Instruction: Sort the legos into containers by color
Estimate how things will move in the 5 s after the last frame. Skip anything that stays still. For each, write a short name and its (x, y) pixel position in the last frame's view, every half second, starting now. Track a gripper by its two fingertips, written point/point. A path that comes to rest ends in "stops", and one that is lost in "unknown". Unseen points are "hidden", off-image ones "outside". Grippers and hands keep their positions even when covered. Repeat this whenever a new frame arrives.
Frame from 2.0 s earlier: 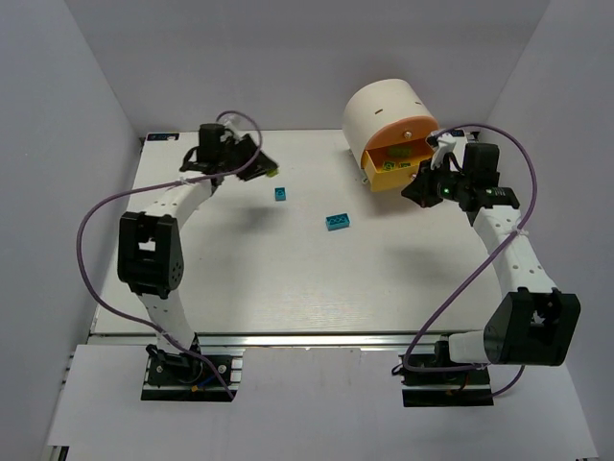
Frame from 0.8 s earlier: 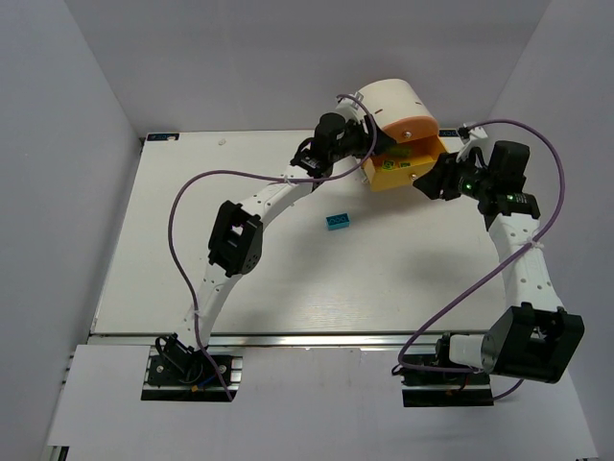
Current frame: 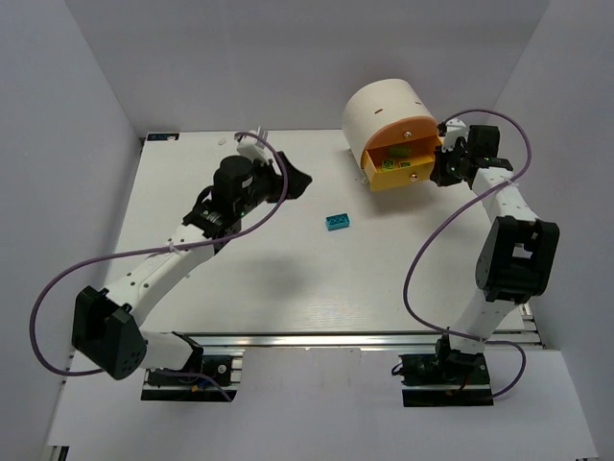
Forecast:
small teal lego brick: hidden hidden hidden hidden hidden (280, 194) (280, 194) (280, 194) hidden hidden (368, 162)
yellow drawer: (401, 165) (395, 154) (390, 147) stops
grey-green drawer: hidden hidden (388, 165) (388, 164) (388, 164) (388, 164) (396, 173) stops
robot's left gripper: (291, 179)/(310, 177) (277, 205)/(299, 201) (274, 211)/(296, 206) (275, 216)/(297, 211) (276, 219)/(298, 214) (277, 217)/(299, 212) (273, 212)/(298, 207) (270, 194)/(295, 191) (277, 196)/(289, 196) (292, 199)/(302, 198) (367, 163)/(375, 165)
robot's right gripper: (432, 177)/(432, 177) (420, 163)/(420, 163) (403, 152)/(403, 152) (391, 167)/(402, 169) (388, 167)/(397, 169) (390, 165)/(394, 166) (398, 185)/(403, 186) (394, 186)/(410, 188) (401, 199)/(412, 195) (400, 202)/(413, 193) (412, 183)/(412, 183)

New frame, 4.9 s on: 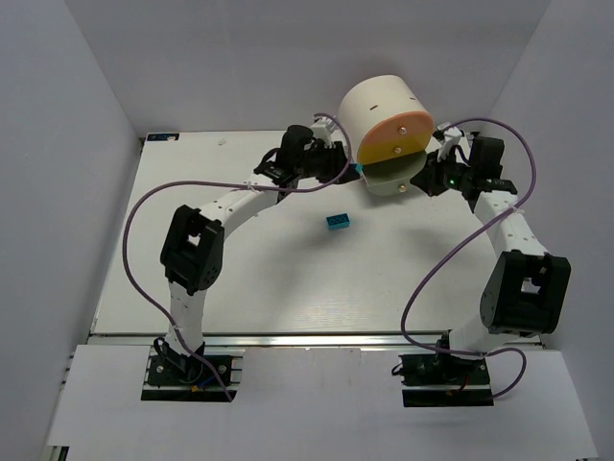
small teal lego brick: (357, 169) (381, 158) (402, 167) (399, 175) hidden hidden hidden hidden hidden (392, 177) hidden
robot's left gripper: (350, 174)/(357, 175) (381, 163)/(390, 164) (378, 162)/(393, 163) (328, 163)/(335, 162) (247, 229)/(268, 223) (239, 238)/(260, 230) (241, 240)/(262, 232) (244, 239)/(265, 231) (246, 239)/(267, 231) stops
robot's right gripper: (412, 180)/(412, 180) (418, 185)/(418, 185) (405, 201)/(422, 188) (379, 226)/(379, 199) (339, 222)/(333, 197) (340, 230)/(333, 208) (337, 227)/(335, 219) (345, 195)/(344, 184) (389, 174)/(391, 163) (386, 170)/(389, 154) (398, 185)/(398, 185)

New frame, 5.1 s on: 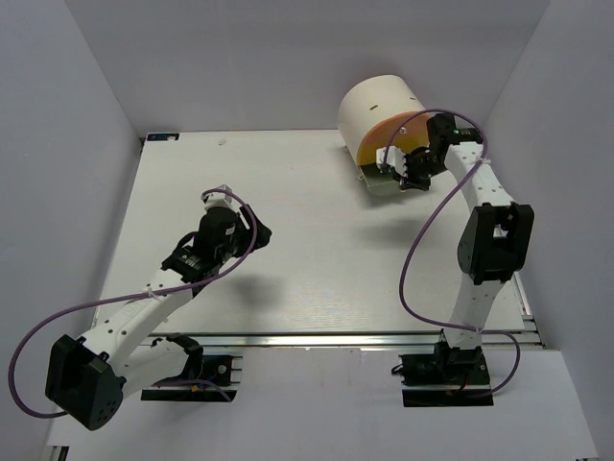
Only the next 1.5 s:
robot's right gripper: (399, 189)/(399, 189) (388, 187)/(388, 187) (384, 168)/(384, 168) (383, 169)/(383, 169)

